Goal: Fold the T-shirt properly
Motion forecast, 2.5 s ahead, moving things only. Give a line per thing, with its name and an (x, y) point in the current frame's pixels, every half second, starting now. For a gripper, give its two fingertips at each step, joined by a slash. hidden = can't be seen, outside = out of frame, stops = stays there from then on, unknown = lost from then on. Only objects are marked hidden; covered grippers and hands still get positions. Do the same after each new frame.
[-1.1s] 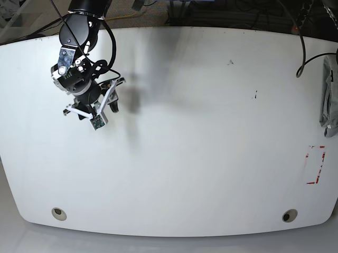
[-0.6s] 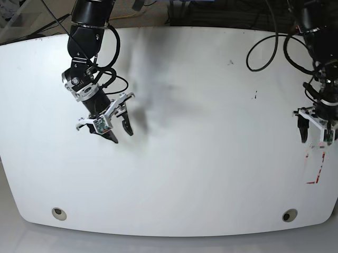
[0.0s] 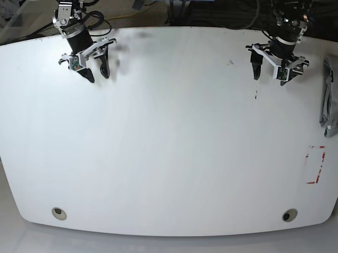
robot's left gripper: (282, 86)/(260, 81) (272, 23)/(250, 19) outside outside outside outside
robot's right gripper: (106, 80)/(94, 84) (101, 33)/(89, 36) outside outside (126, 1)/(116, 1) (124, 4)/(114, 5)

